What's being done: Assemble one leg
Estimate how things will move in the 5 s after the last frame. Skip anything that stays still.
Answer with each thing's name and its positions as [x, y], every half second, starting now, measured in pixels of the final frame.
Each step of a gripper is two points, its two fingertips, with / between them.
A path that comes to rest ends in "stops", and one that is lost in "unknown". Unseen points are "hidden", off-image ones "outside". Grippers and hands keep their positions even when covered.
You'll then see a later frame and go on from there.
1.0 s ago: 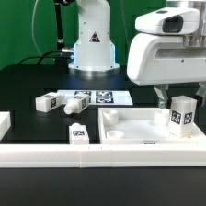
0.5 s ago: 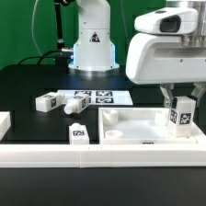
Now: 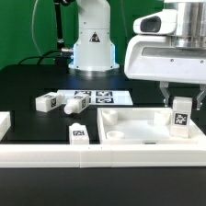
gripper: [174, 106]/[191, 108] [176, 106]/[191, 109] [171, 104]/[196, 111] [165, 104]/[203, 109] [164, 107]/[202, 107] [167, 108]/[198, 105] [174, 108]/[189, 106] [174, 107]/[190, 107] [173, 106]/[191, 108] [175, 106]/[189, 109] [165, 104]/[201, 111]

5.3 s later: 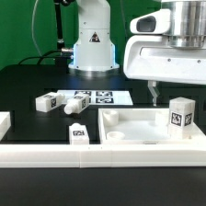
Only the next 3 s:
white table leg: [182, 118] [182, 118] [182, 118] [182, 118] [181, 118] [177, 119] [164, 119]
white square tabletop: [147, 128] [147, 128] [147, 128] [147, 128] [146, 128] [145, 127] [134, 126]
white table leg: [79, 136] [79, 136] [79, 136] [79, 136] [79, 136] [79, 136] [73, 136]
gripper: [163, 105]/[202, 110] [163, 107]/[202, 108] [168, 109]/[200, 106] [173, 108]/[193, 106] [174, 108]/[190, 107] [171, 107]/[188, 108] [157, 106]/[173, 109]

